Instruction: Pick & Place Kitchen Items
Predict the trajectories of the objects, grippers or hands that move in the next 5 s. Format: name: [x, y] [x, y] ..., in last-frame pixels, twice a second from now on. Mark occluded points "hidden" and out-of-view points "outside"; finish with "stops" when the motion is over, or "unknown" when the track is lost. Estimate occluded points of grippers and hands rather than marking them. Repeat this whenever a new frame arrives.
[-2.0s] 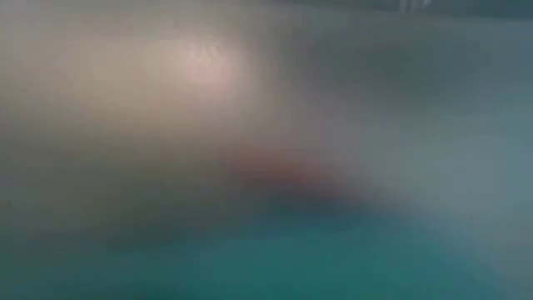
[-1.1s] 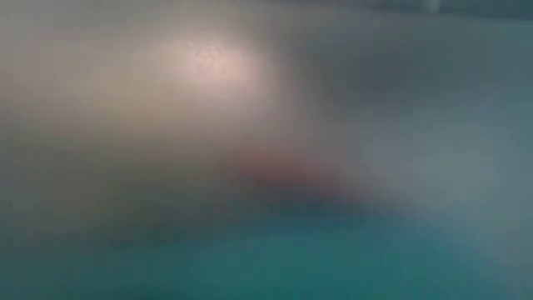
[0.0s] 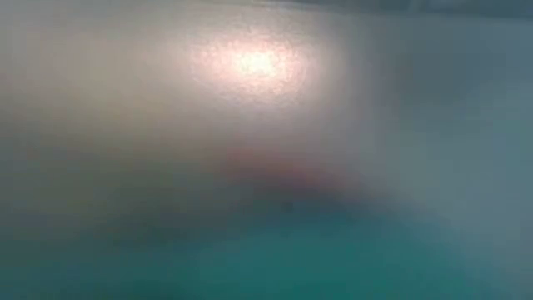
translucent plastic bin: [279, 152] [275, 154] [270, 156] stops

